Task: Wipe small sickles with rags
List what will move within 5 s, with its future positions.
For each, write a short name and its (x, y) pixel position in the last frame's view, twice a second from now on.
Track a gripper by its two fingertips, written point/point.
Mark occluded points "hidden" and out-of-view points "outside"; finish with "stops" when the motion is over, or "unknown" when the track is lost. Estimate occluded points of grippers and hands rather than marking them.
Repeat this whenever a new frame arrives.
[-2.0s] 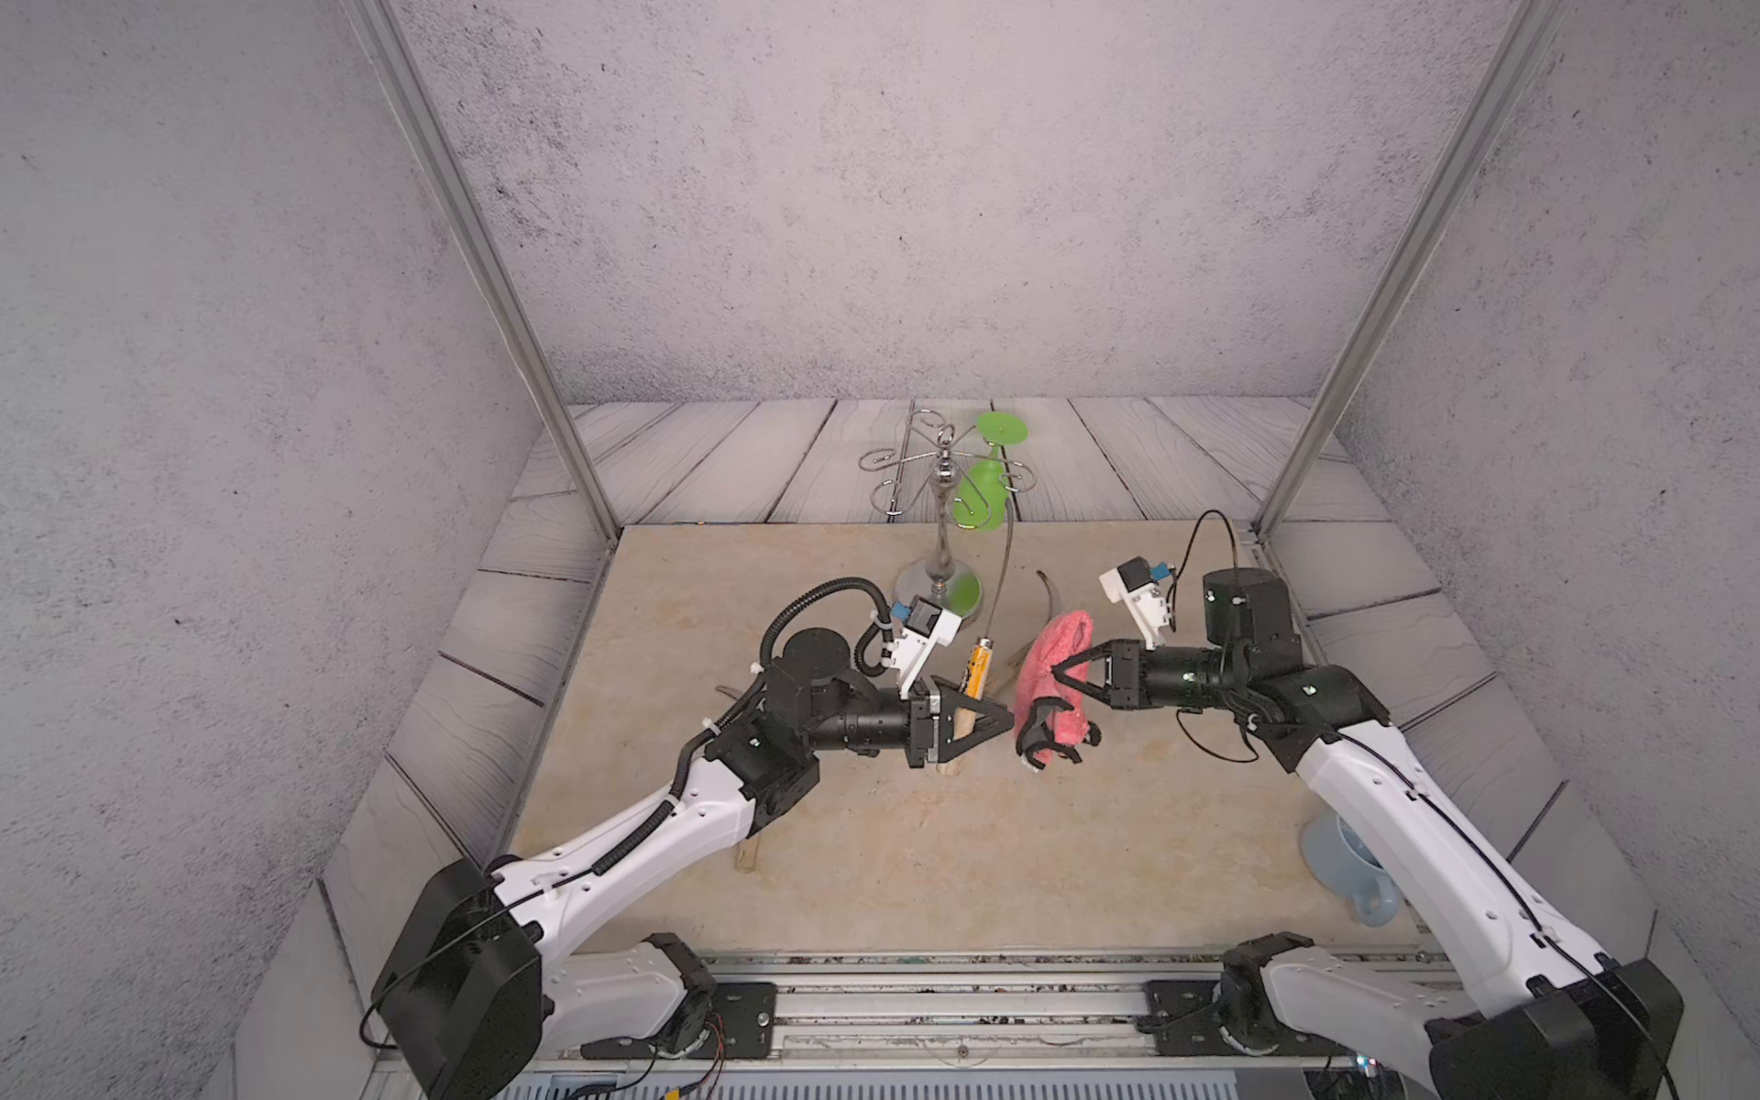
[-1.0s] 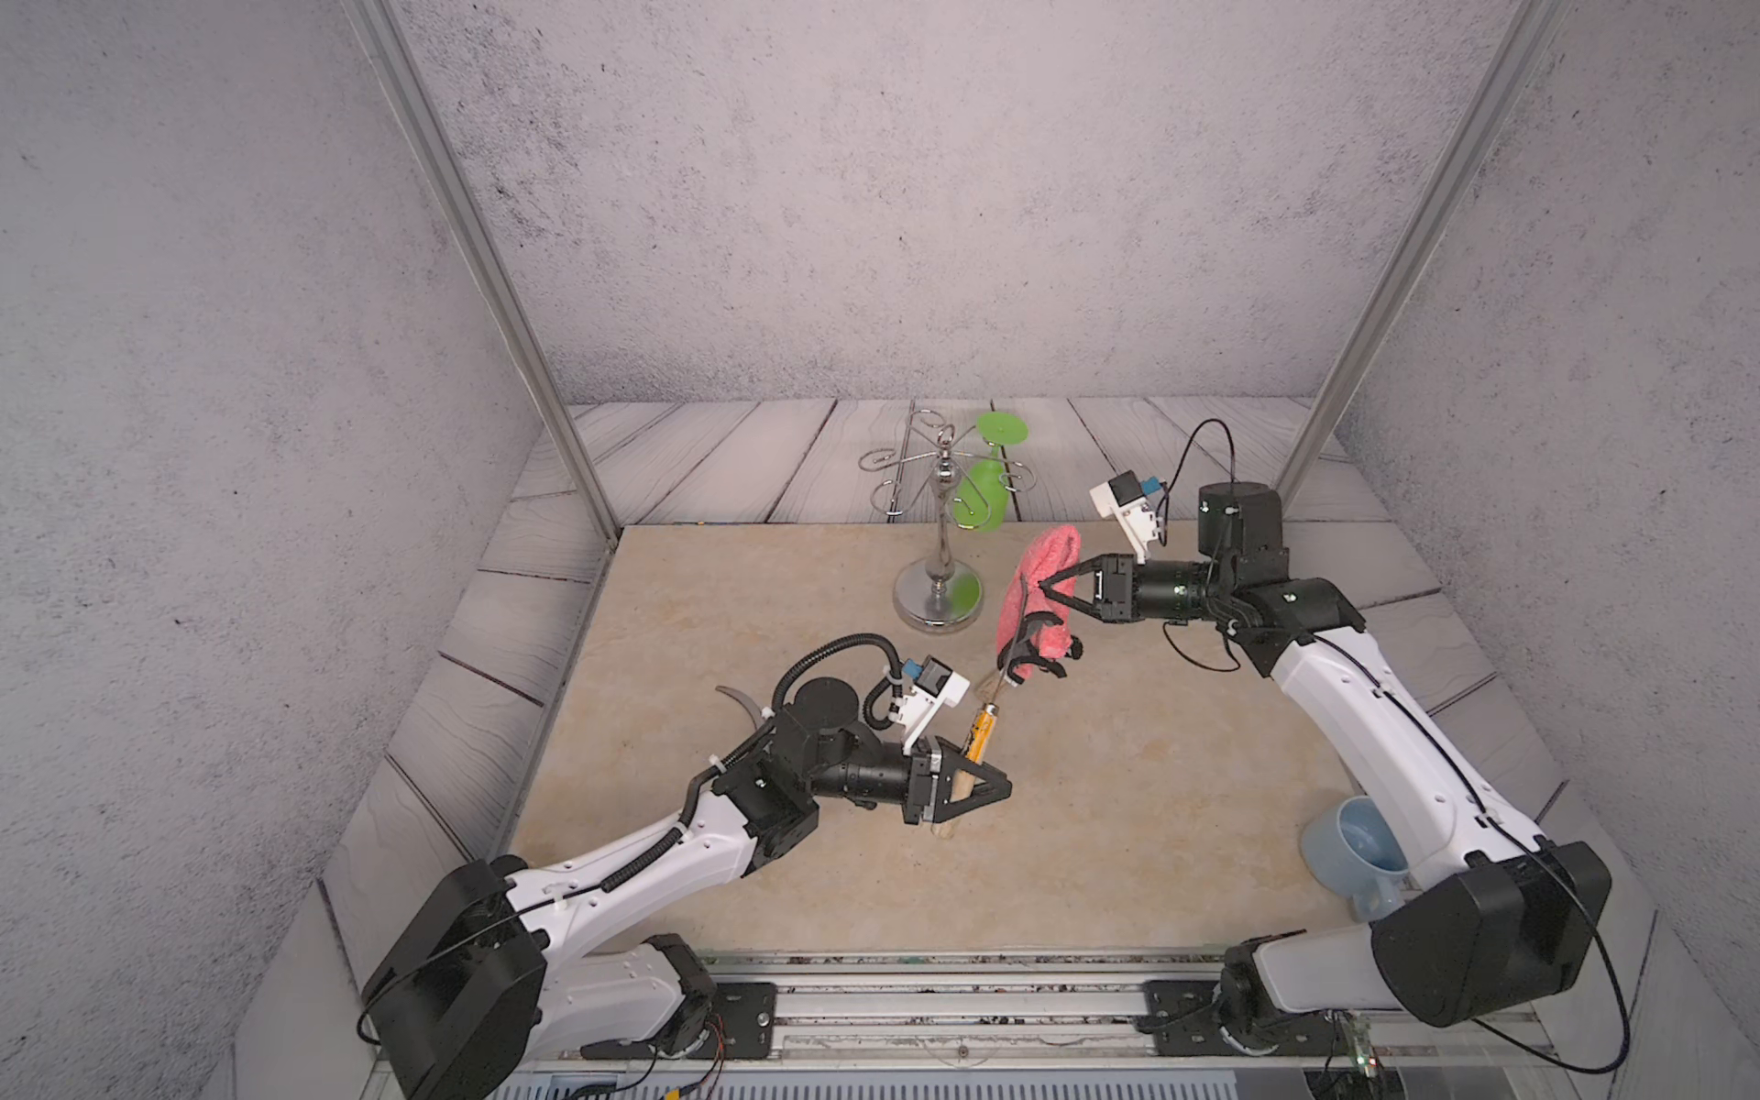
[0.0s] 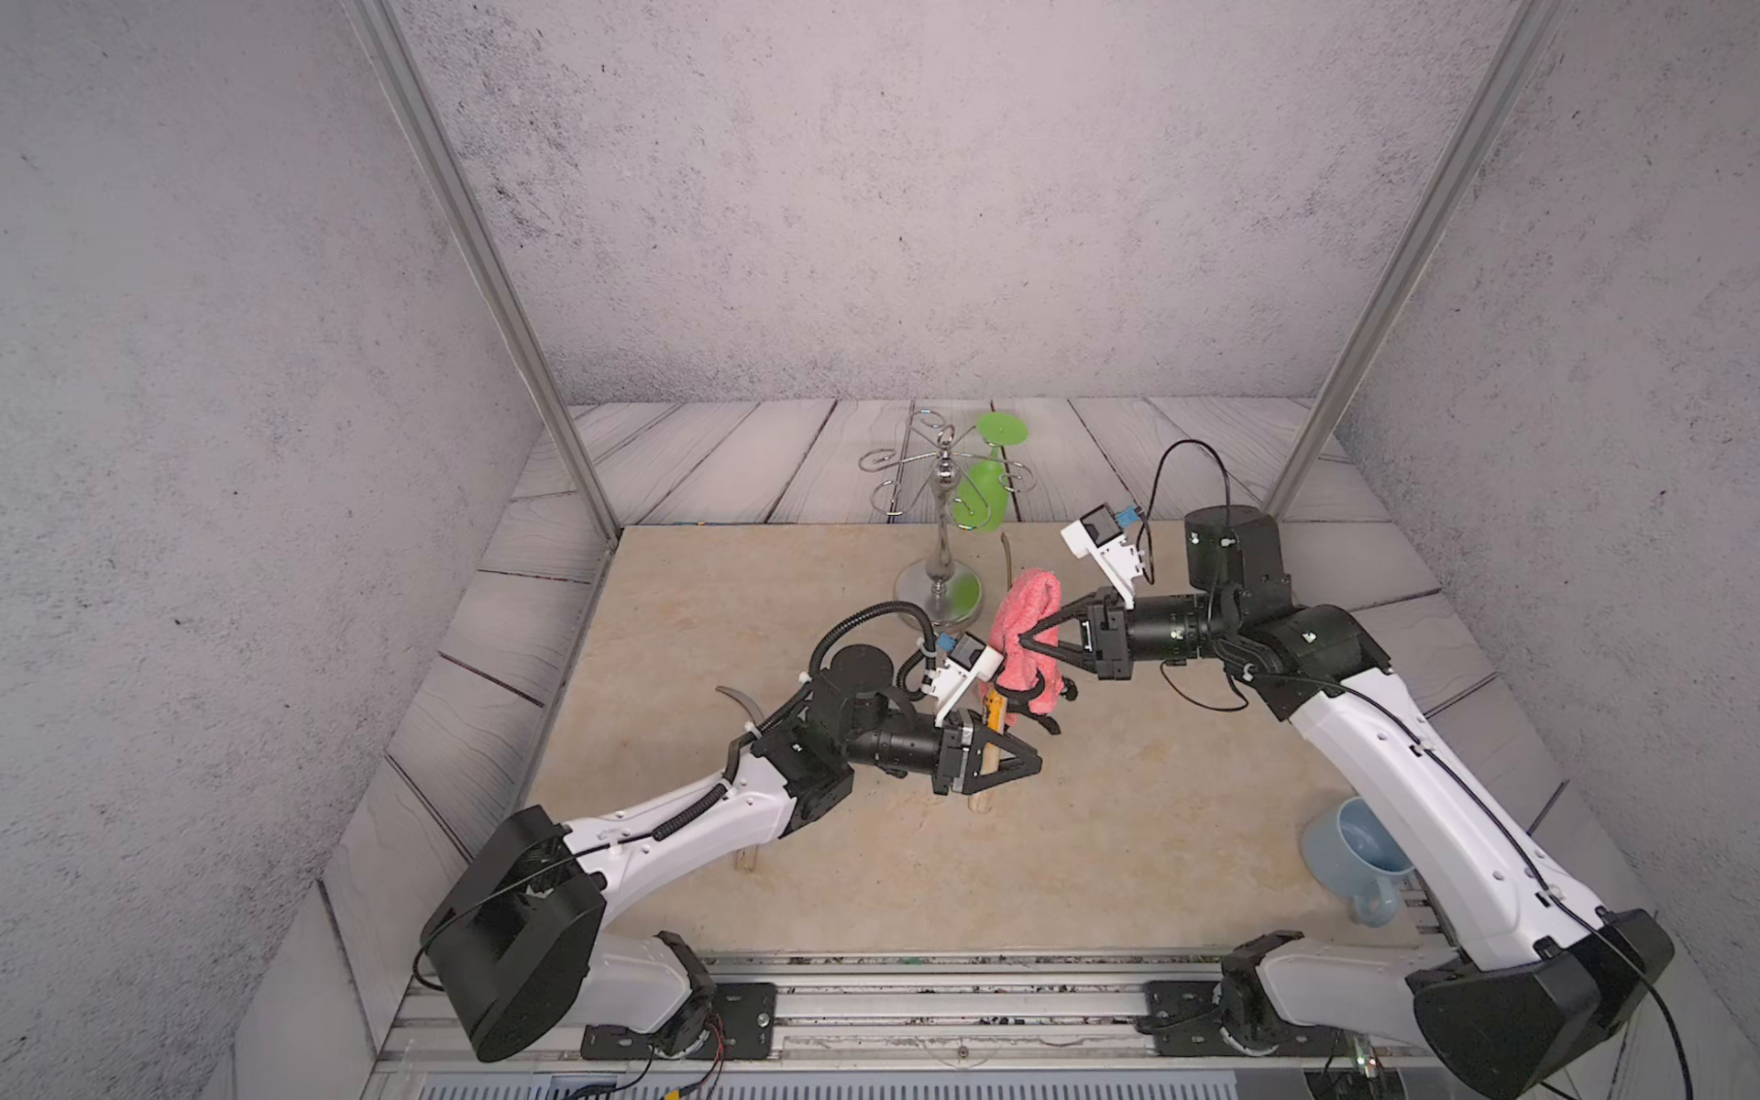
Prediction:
pink rag with black trim: (1031, 649) (1049, 659) (1040, 617) (1027, 586) (1028, 590) (1038, 587) (1045, 580) (1047, 594) (1046, 617) (1044, 662) (1082, 696)
small sickle with wooden handle: (1001, 676) (975, 645) (970, 677) (988, 717) (1004, 718) (1020, 706) (1029, 682) (1026, 645) (1013, 613) (969, 586) (893, 591)
robot's left gripper: (1038, 759)/(1042, 765) (1024, 713)/(1028, 719) (1005, 781)/(1008, 788) (1027, 813)/(1030, 821) (1041, 809)/(1044, 816) (1054, 799)/(1058, 807) (1062, 772)/(1067, 780) (1063, 740)/(1068, 747) (1056, 709)/(1061, 716) (1022, 670)/(1027, 674) (926, 656)/(937, 659)
robot's right gripper: (1016, 639)/(1018, 636) (1028, 676)/(1030, 673) (1038, 589)/(1041, 588) (1021, 573)/(1023, 572) (1022, 581)/(1024, 579) (1036, 575)/(1038, 573) (1041, 572)/(1043, 570) (1041, 591)/(1041, 589) (1034, 614)/(1035, 612) (1036, 661)/(1038, 658) (1079, 674)/(1083, 673)

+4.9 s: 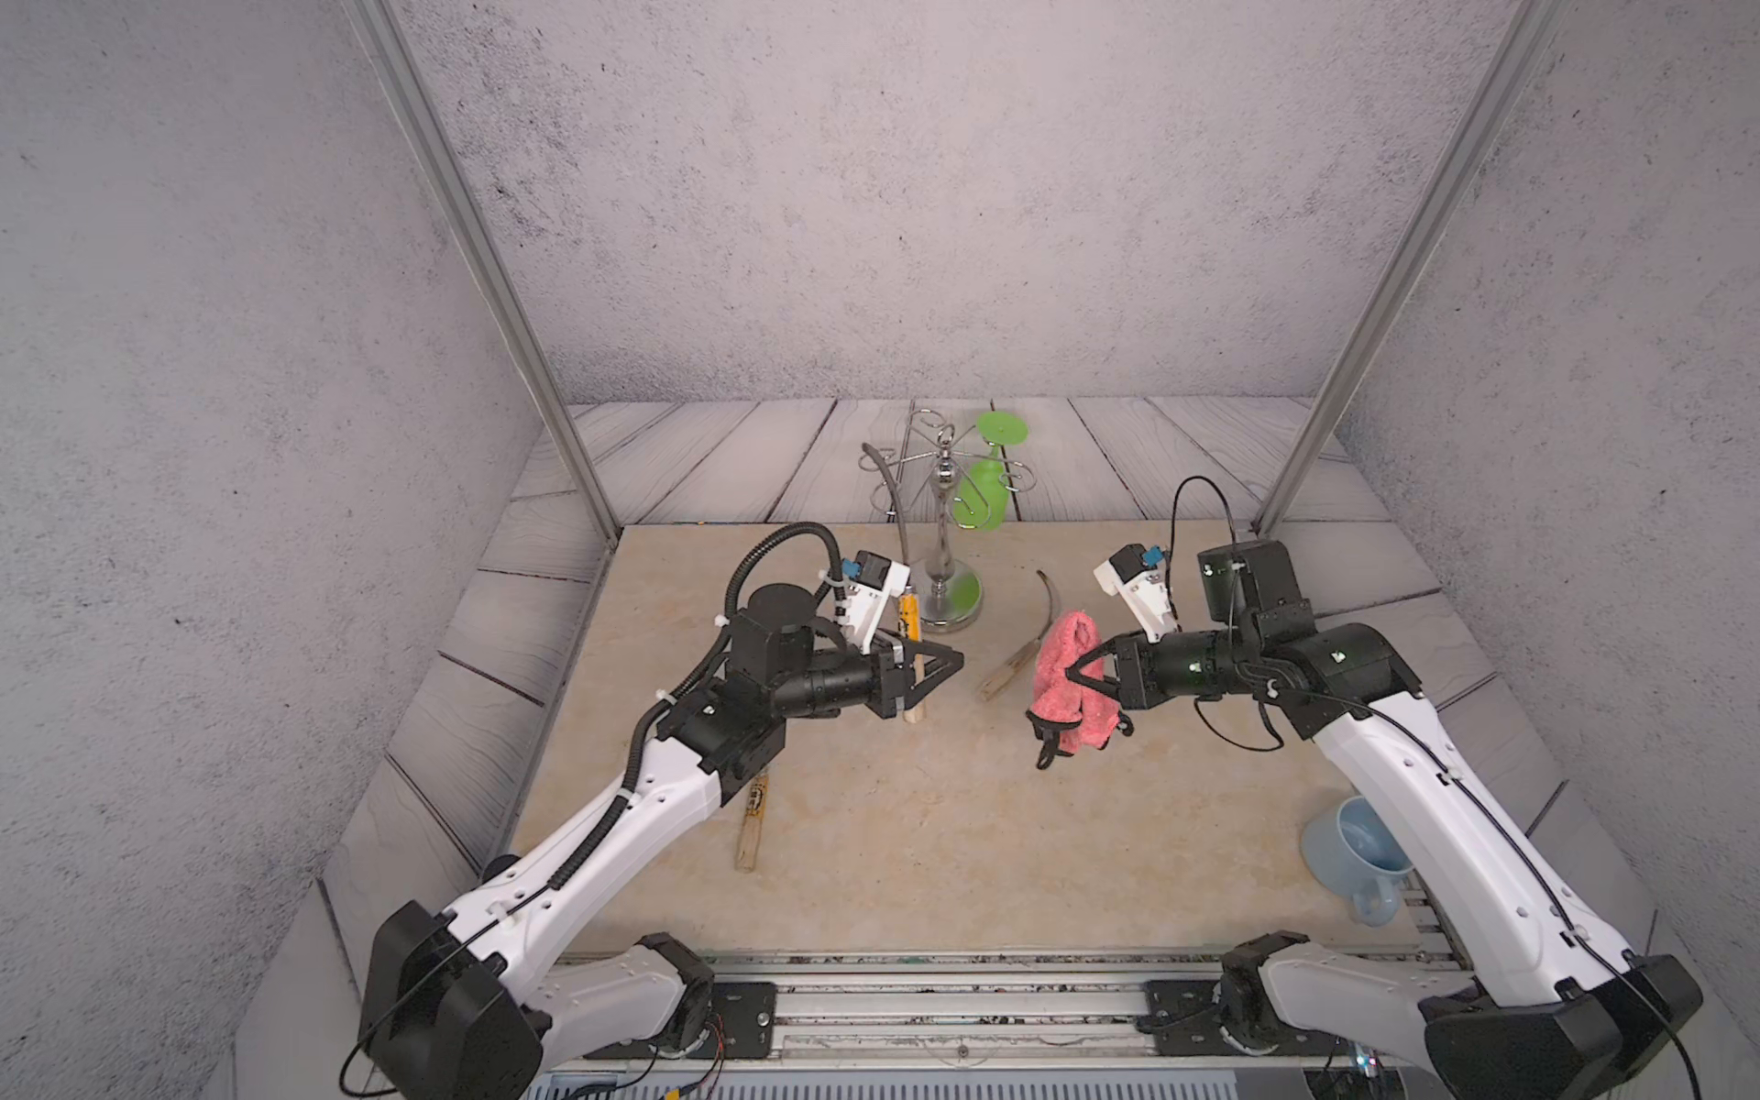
pink rag with black trim: (1075, 690) (1108, 720) (1108, 729) (1108, 726) (1106, 732) stops
small sickle with wooden handle: (905, 577) (847, 643) (869, 646) (877, 638) stops
robot's left gripper: (952, 654)/(961, 658) (879, 712)/(892, 711) (887, 705)/(900, 702) (893, 683)/(906, 680) (892, 681)/(905, 679) (888, 674)/(907, 671) (871, 677)/(895, 672) (830, 666)/(859, 661) (762, 791)/(796, 785) (738, 836)/(772, 828) (740, 853)/(772, 844)
robot's right gripper: (1069, 670)/(1073, 669) (1098, 697)/(1104, 696) (1098, 705)/(1105, 704) (1097, 704)/(1104, 702) (1096, 708)/(1104, 707) (1095, 713)/(1104, 712) stops

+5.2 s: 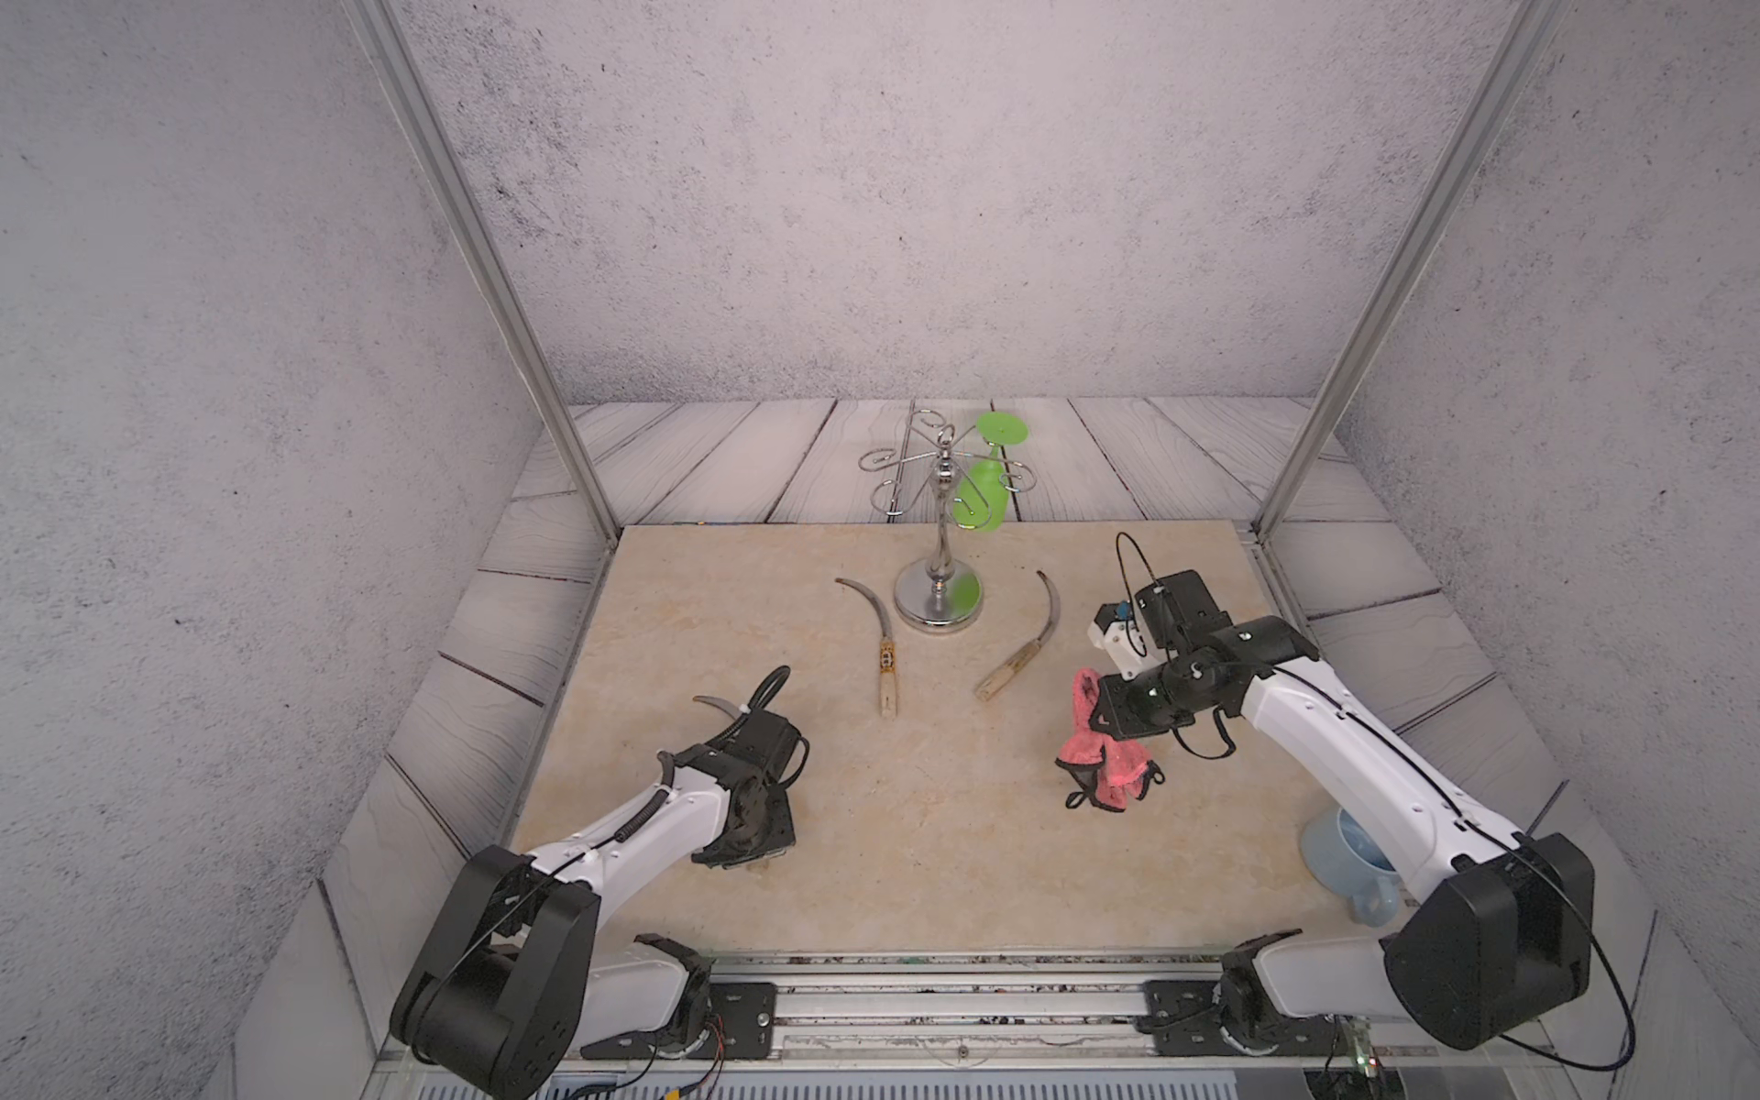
pink rag with black trim: (1105, 745) (1108, 745) (1122, 742) (1144, 741) (1146, 748) (1147, 755) (1149, 759) (1144, 762) (1127, 775) (1081, 781) (1067, 784)
small sickle with wooden handle: (753, 773) (778, 765) (898, 767) (999, 806) (1031, 795) (1055, 787) (1051, 789) stops
robot's left gripper: (748, 852)/(769, 846) (763, 835)/(781, 830) (867, 846)/(884, 852) (936, 875)/(949, 888) (989, 851)/(1001, 864) (992, 828)/(1011, 848) (968, 845)/(988, 866) (980, 844)/(994, 858) (984, 840)/(997, 853) (993, 831)/(1006, 843) (999, 824)/(1013, 834)
robot's right gripper: (1092, 724)/(1100, 722) (1092, 723)/(1100, 722) (1111, 718)/(1120, 718) (1136, 716)/(1146, 717) (1138, 727)/(1148, 727) (1140, 730)/(1150, 731) (1139, 734)/(1151, 735) (1137, 734)/(1148, 735) (1118, 750)/(1128, 752) (1074, 752)/(1083, 754) (1045, 765)/(1053, 767)

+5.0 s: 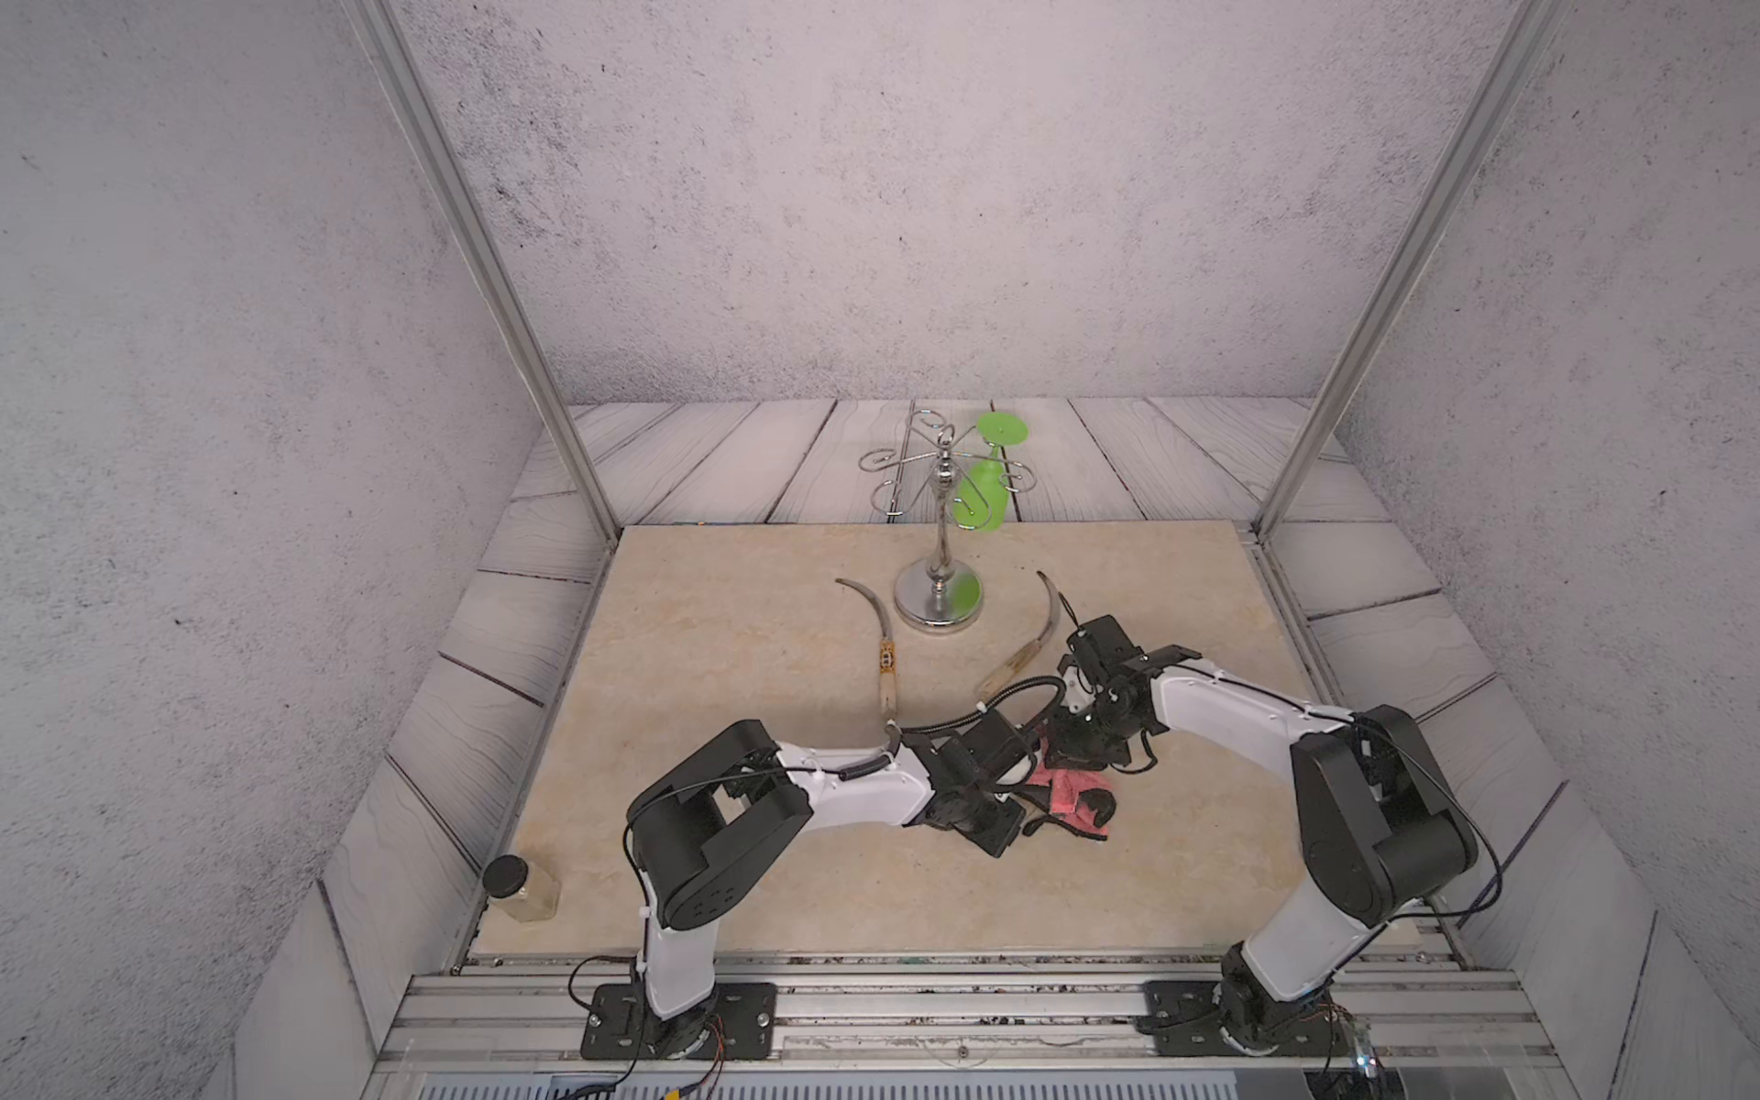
pink rag with black trim: (1067, 784) (1048, 795) (1048, 789) (1042, 788) (1037, 786) (1039, 770) (1042, 754) (1040, 773) (1063, 795) (1101, 750) (1094, 731)
small sickle with wooden handle: (1039, 784) (1031, 775) (1023, 770) (1020, 767) (1017, 764) (1015, 761) (1012, 757) (1013, 755) (1019, 751) (1027, 756) (1031, 767)
robot's right gripper: (1045, 765)/(1053, 767) (1022, 775)/(1030, 776) (1029, 765)/(1036, 767) (1043, 741)/(1050, 742) (1011, 768)/(1018, 769) (1015, 768)/(1022, 769) (1033, 735)/(1040, 737) (1008, 774)/(1016, 775) (1062, 766)/(1071, 768) (1110, 721)/(1119, 723) (1116, 671)/(1125, 674)

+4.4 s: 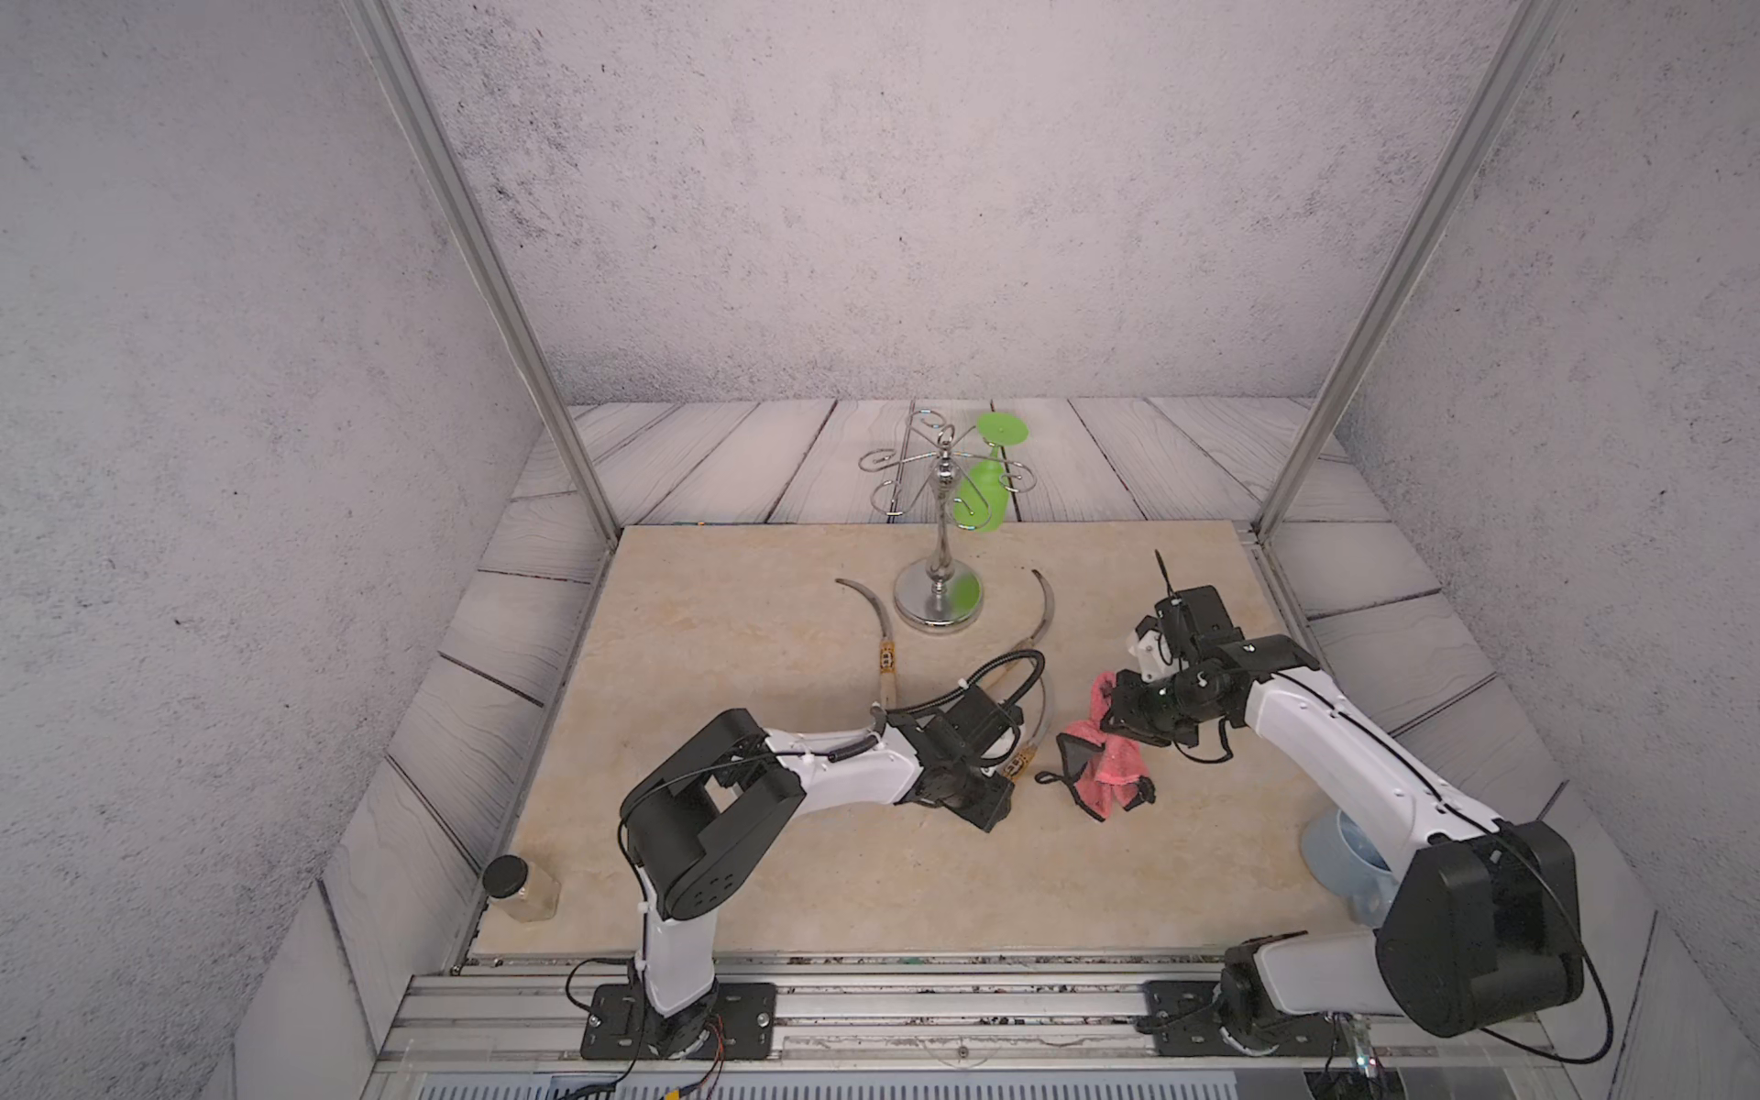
pink rag with black trim: (1103, 754) (1095, 734) (1088, 715) (1080, 708) (1071, 717) (1062, 738) (1057, 763) (1063, 769) (1064, 706) (1062, 708) (1061, 721)
small sickle with wooden handle: (1026, 754) (1030, 765) (1034, 777) (1036, 786) (1035, 790) stops
robot's left gripper: (983, 798)/(1007, 813) (1008, 793)/(1019, 800) (986, 833)/(999, 842) (986, 835)/(999, 845) stops
robot's right gripper: (1103, 725)/(1112, 727) (1119, 679)/(1128, 682) (1094, 652)/(1102, 654) (1057, 693)/(1065, 694) (1054, 705)/(1062, 706) (1048, 724)/(1056, 726) (1030, 763)/(1038, 765) (1051, 769)/(1060, 771) (1064, 655)/(1073, 657) (1047, 701)/(1055, 701) (1043, 713)/(1051, 713)

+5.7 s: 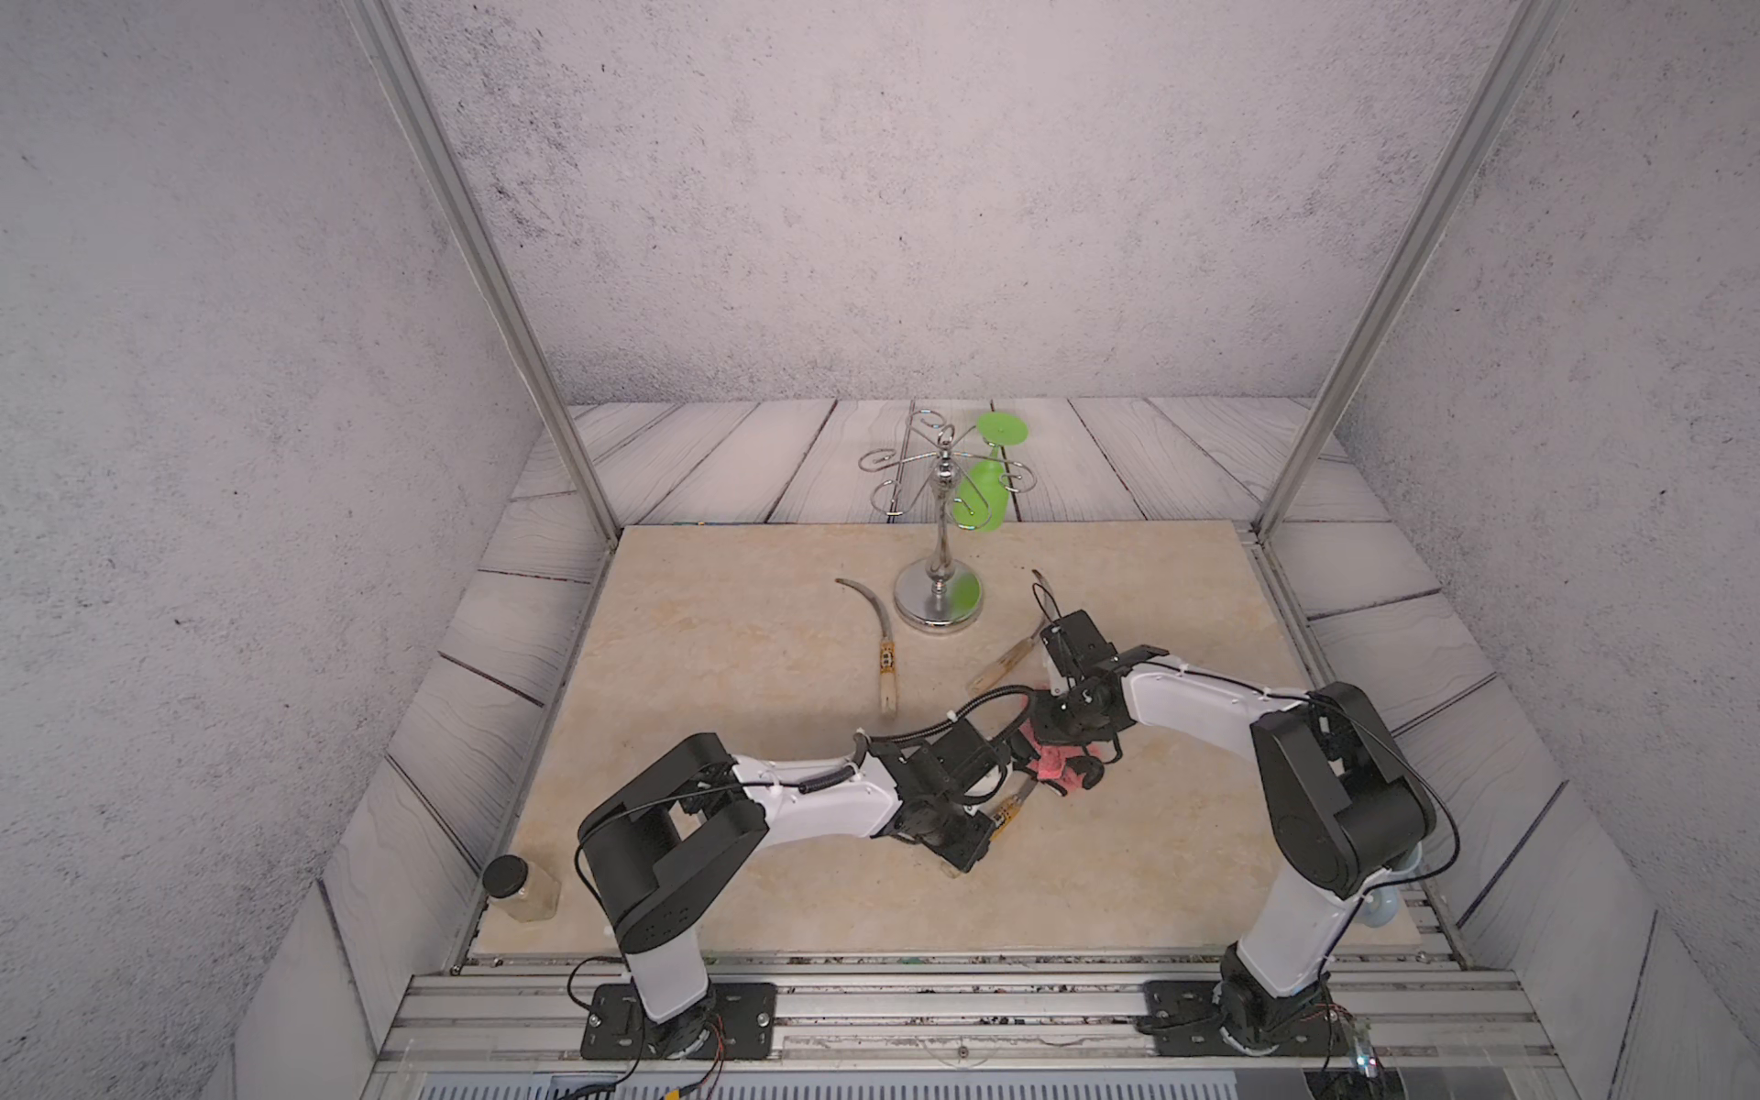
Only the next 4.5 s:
pink rag with black trim: (1059, 748) (1048, 781) (1067, 833) (1111, 783) (1126, 775) (1119, 759) (1094, 716) (1073, 658) (1038, 643) (1015, 652)
small sickle with wooden handle: (1020, 792) (1015, 792) (1004, 773) (1000, 771) (998, 766) (993, 740) (991, 691) (1006, 662) (1001, 642) (984, 647)
robot's left gripper: (969, 841)/(982, 850) (969, 840)/(982, 849) (960, 824)/(973, 833) (954, 814)/(975, 828) (968, 800)/(989, 814) (975, 797)/(988, 806) (985, 730)/(995, 732) (1004, 689)/(1007, 687) stops
robot's right gripper: (1041, 741)/(1049, 741) (1033, 773)/(1042, 774) (1055, 811)/(1064, 812) (1117, 754)/(1127, 755) (1133, 747)/(1144, 749) (1134, 745)/(1144, 747) (1099, 695)/(1106, 698) (1081, 639)/(1085, 640) (1025, 640)/(1029, 639) (997, 645)/(1002, 643)

